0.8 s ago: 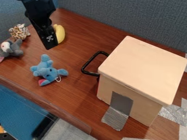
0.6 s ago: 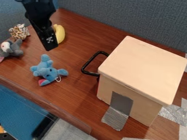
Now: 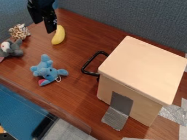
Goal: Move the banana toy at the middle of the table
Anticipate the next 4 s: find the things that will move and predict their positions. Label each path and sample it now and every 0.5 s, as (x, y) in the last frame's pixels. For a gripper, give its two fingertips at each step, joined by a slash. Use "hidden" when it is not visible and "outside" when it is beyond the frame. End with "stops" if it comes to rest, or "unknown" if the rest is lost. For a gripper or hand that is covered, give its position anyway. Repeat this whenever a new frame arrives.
yellow banana toy: (59, 35) (58, 35) (57, 35) (58, 35) (61, 37) (68, 38) (90, 39) (98, 43) (97, 47)
black robot gripper: (38, 23)/(51, 32) (39, 25)/(53, 32) (46, 32)/(61, 39) (51, 36)/(65, 42) (55, 38)/(67, 44) (62, 40)/(72, 46) (85, 41)/(94, 47) (93, 45)/(103, 52) (92, 49)/(102, 56)

